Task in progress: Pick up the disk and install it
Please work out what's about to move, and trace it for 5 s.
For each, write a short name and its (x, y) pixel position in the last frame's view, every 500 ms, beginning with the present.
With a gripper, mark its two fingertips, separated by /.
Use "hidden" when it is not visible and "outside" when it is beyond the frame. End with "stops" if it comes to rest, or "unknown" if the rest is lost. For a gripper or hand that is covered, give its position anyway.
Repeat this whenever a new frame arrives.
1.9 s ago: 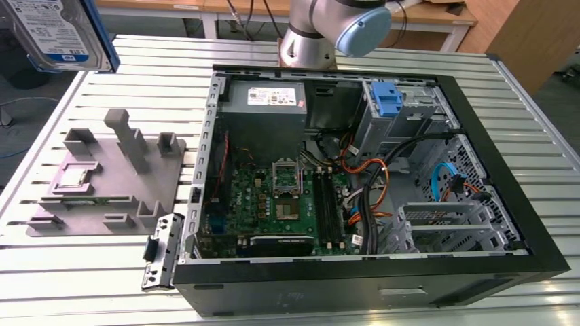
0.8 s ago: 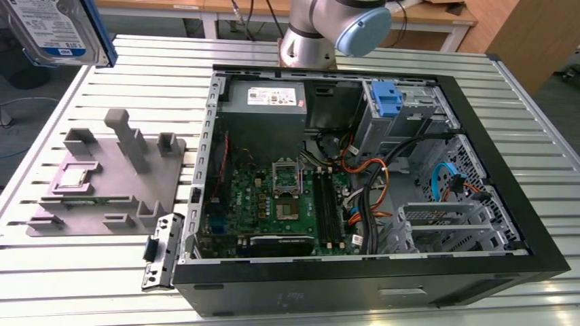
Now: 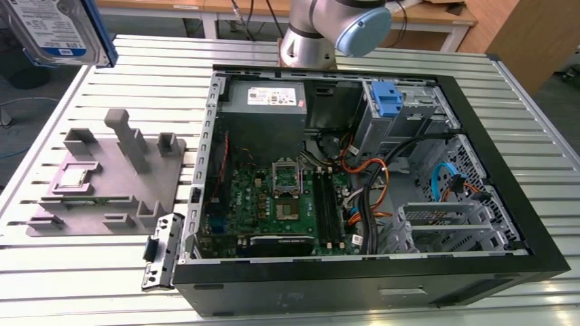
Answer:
hard disk in blue caddy: (51, 21) (53, 21) (56, 21) (59, 21) (63, 21) (68, 21) (72, 21) (76, 21) (81, 21) (85, 21) (90, 22)

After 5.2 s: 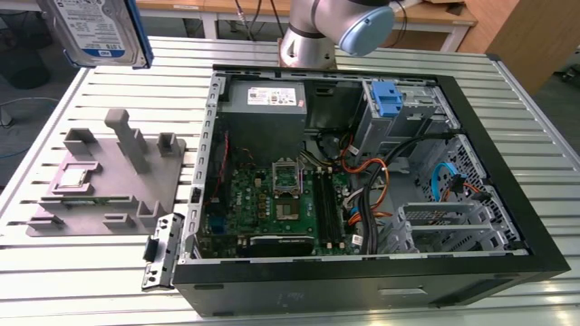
hard disk in blue caddy: (92, 22) (97, 22) (102, 22) (106, 22) (110, 22) (114, 22) (118, 22) (122, 22) (125, 22) stops

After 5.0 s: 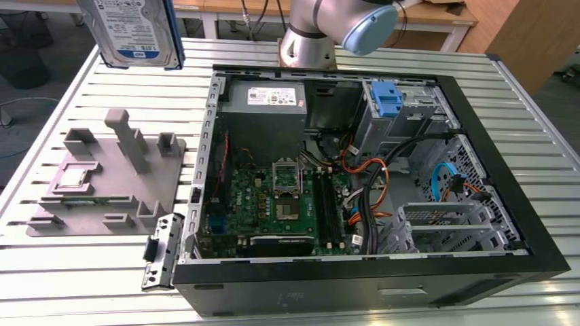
hard disk in blue caddy: (128, 22) (134, 22) (141, 23) (148, 23) (154, 23) (161, 23) (168, 23) (174, 23) (180, 23) (184, 23) (189, 23)

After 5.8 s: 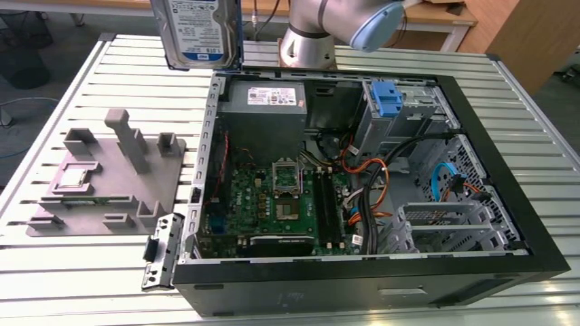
hard disk in blue caddy: (197, 23) (202, 23) (212, 23) (225, 23) (238, 23) (247, 26) (253, 30) (259, 34) (265, 38) (269, 42) (271, 47)

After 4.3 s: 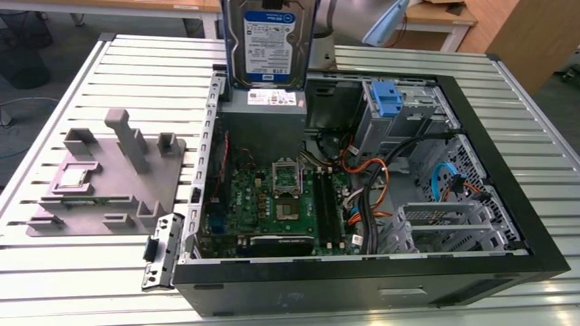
hard disk in blue caddy: (268, 40) (270, 45) (273, 51) (275, 56) (277, 62) (278, 70) (279, 79) (280, 88) (282, 99) (284, 109) (285, 120)
black robot gripper: (272, 8)/(272, 1) (274, 15)/(274, 7) (277, 23)/(277, 13) (279, 30)/(279, 19) (281, 38)/(281, 27) (282, 46)/(282, 35) (284, 56)/(284, 43) (286, 66)/(286, 53) (287, 77)/(287, 64) (289, 89)/(289, 75) (291, 100)/(291, 86)

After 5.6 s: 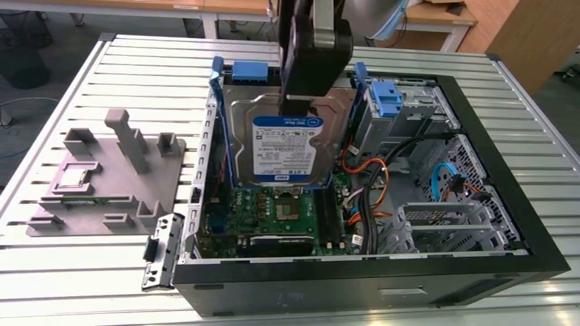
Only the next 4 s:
hard disk in blue caddy: (287, 132) (289, 143) (297, 148) (309, 148) (335, 149) (359, 149) (382, 150) (404, 150) (425, 151)
black robot gripper: (293, 114)/(293, 100) (295, 127)/(295, 112) (304, 132)/(303, 117) (318, 132)/(316, 117) (347, 133)/(343, 118) (375, 134)/(370, 119) (402, 134)/(395, 119) (428, 135)/(420, 120) (454, 137)/(444, 121)

